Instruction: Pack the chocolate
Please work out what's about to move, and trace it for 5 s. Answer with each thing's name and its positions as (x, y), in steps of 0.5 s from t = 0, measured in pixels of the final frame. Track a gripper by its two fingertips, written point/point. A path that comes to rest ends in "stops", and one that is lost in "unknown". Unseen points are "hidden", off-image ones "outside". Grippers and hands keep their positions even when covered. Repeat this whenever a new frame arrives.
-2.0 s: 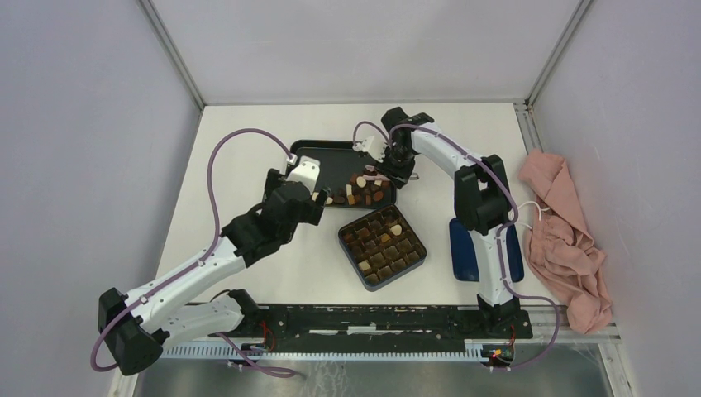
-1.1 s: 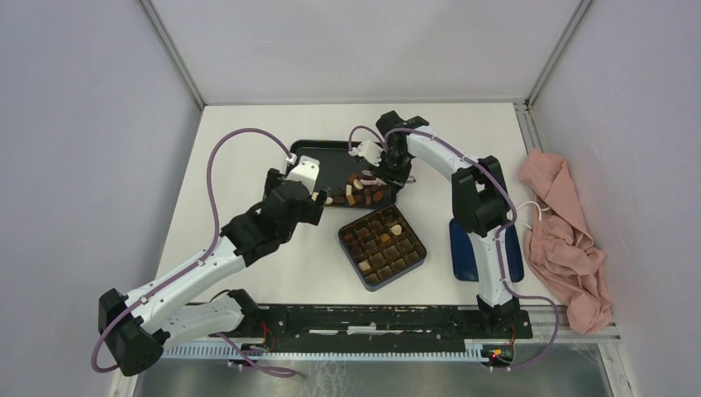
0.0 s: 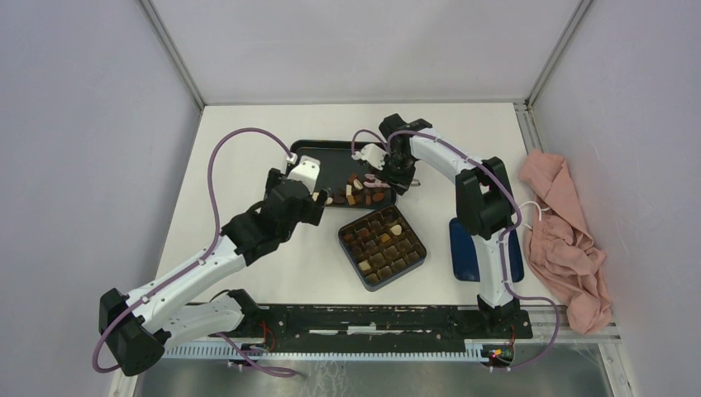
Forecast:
pink-tipped tongs: (391, 182) (393, 180) (396, 179) (398, 179) (400, 180) (403, 179) (410, 175) (410, 191) (405, 222) (401, 241) (396, 241)
robot's left gripper: (284, 189)/(315, 200) (286, 190)/(318, 201) (323, 224)/(341, 223) (339, 257)/(353, 250) (348, 253)/(353, 251) (342, 245)/(342, 245) (340, 232)/(340, 232) (331, 240)/(331, 240) (331, 243)/(344, 239) (291, 197)/(325, 195) (269, 186)/(302, 191)
robot's right gripper: (400, 194)/(402, 187) (398, 191)/(399, 189) (404, 193)/(406, 189) (406, 197)/(407, 193) (407, 196)/(408, 192) (409, 193)/(410, 189) (414, 187)/(415, 183) (427, 200)/(427, 196) (422, 238)/(421, 233) (415, 247)/(413, 242) (407, 244)/(405, 240)

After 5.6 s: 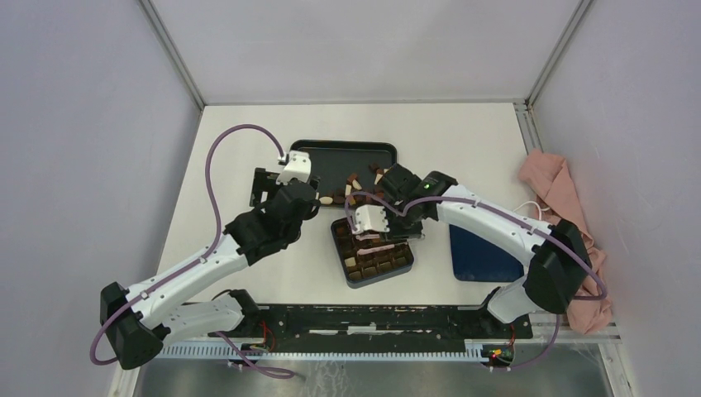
pink-tipped tongs: (389, 240) (389, 241) (389, 242) (389, 243) (389, 243) (390, 241) (392, 219) (388, 198) (382, 188) (383, 186) (385, 179)
robot's left gripper: (263, 184)/(297, 188) (263, 184)/(297, 189) (264, 184)/(298, 189) (264, 184)/(298, 189) (264, 185)/(298, 189) (264, 185)/(298, 189) (289, 186)/(323, 190) (342, 201)/(360, 192) (362, 194)/(374, 178) (377, 180)/(379, 175) (379, 175)/(381, 170)
robot's right gripper: (403, 238)/(400, 229) (399, 248)/(391, 225) (397, 248)/(392, 226) (394, 250)/(389, 231) (393, 252)/(389, 237) (394, 245)/(393, 236) (396, 227)/(396, 218) (391, 201)/(393, 193) (385, 197)/(387, 189) (384, 196)/(386, 188) (380, 198)/(384, 181)

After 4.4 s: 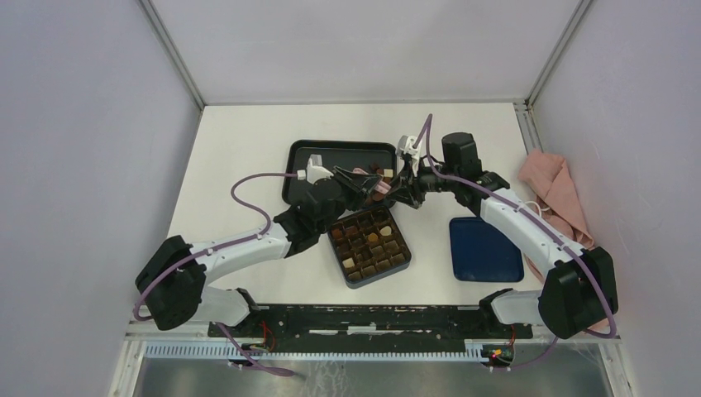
pink-tipped tongs: (382, 188) (386, 179) (384, 181) (394, 180) (405, 178) (408, 175) (403, 171) stops
robot's left gripper: (377, 180)/(379, 176) (379, 175)/(380, 170) (380, 175)/(381, 170) (370, 183)/(378, 163) (300, 170)/(331, 164) (277, 185)/(310, 190) (273, 185)/(305, 190) (274, 185)/(305, 190) (292, 185)/(322, 192) (360, 189)/(378, 190) (398, 166)/(410, 167)
robot's right gripper: (384, 196)/(386, 189) (380, 199)/(385, 181) (382, 191)/(384, 183) (387, 192)/(389, 185) (405, 187)/(408, 179) (403, 176)/(407, 168) (400, 174)/(404, 166) (399, 174)/(403, 166) (400, 179)/(404, 172) stops

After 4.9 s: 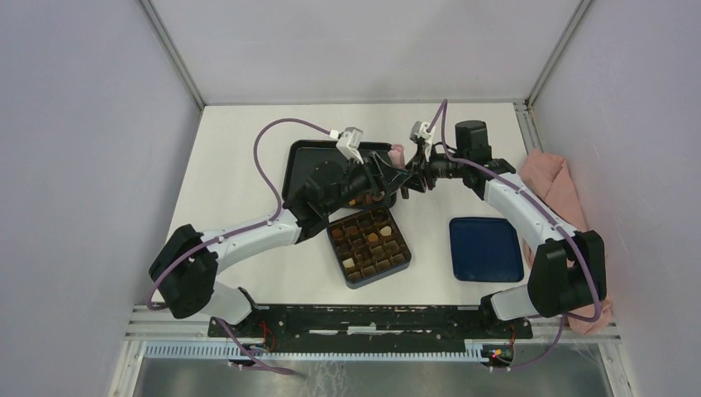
robot's left gripper: (396, 169)/(410, 171) (388, 164)/(404, 164) (378, 170)/(392, 169) (376, 168)/(386, 165) (385, 164)/(393, 161) (388, 163)/(392, 161) (386, 166)/(396, 163) (381, 163)/(389, 161) (386, 163)/(386, 163) stops
robot's right gripper: (396, 182)/(398, 174) (397, 179)/(399, 170) (396, 180)/(399, 172) (395, 181)/(397, 174) (394, 181)/(396, 174) (394, 181)/(396, 174) (391, 183)/(393, 176) (389, 182)/(391, 175) (389, 185)/(391, 175) (397, 178)/(404, 160) (391, 171)/(395, 165)

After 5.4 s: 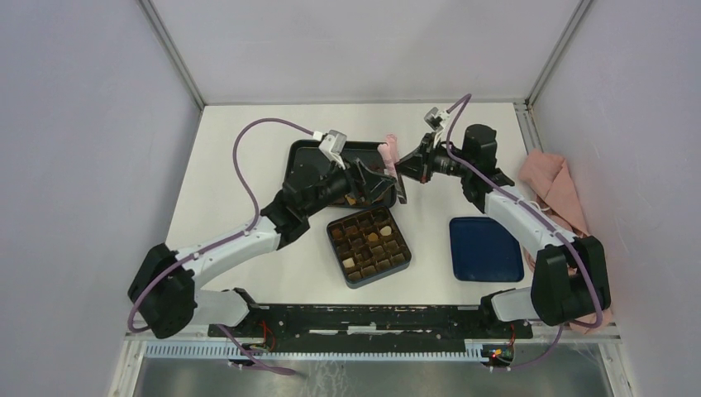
pink-tipped tongs: (393, 169) (393, 177) (391, 183) (389, 183) (391, 181) (388, 177) (385, 173) (385, 171) stops
robot's left gripper: (378, 170)/(394, 177) (382, 176)/(388, 189) (397, 172)/(397, 173) (400, 179)/(400, 179) (403, 181)/(403, 181) (395, 176)/(395, 176) (389, 159)/(389, 159) (386, 153)/(386, 153) (384, 150)/(384, 150) stops
robot's right gripper: (391, 167)/(391, 167) (385, 178)/(385, 178) (384, 182)/(384, 182) (382, 182)/(382, 182) (383, 182)/(383, 182) (404, 175)/(405, 151) (396, 208)/(395, 182) (382, 191)/(381, 168) (383, 184)/(377, 166) (380, 182)/(377, 167) (379, 180)/(377, 171)

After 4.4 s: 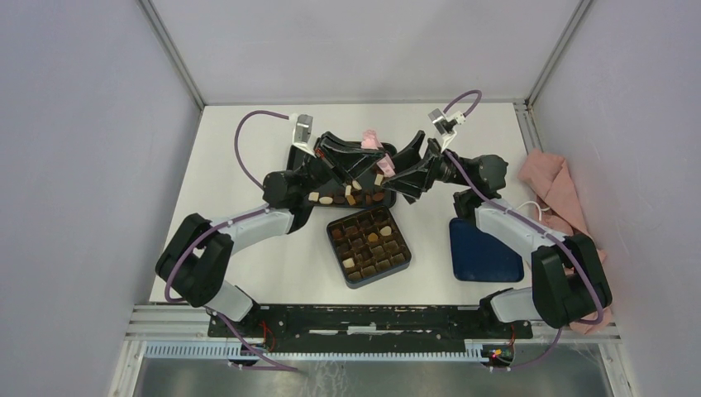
pink-tipped tongs: (387, 166) (387, 168) (390, 168) (400, 166) (405, 168) (404, 169) stops
robot's left gripper: (383, 149)/(383, 149) (383, 148)/(383, 151) (364, 144)/(366, 156) (307, 155)/(329, 164) (287, 181)/(311, 192) (289, 183)/(312, 194) stops
robot's right gripper: (380, 183)/(377, 167) (379, 179)/(377, 170) (383, 178)/(382, 171) (400, 160)/(406, 151) (404, 175)/(408, 165) (400, 172)/(404, 163) (401, 175)/(404, 166) stops

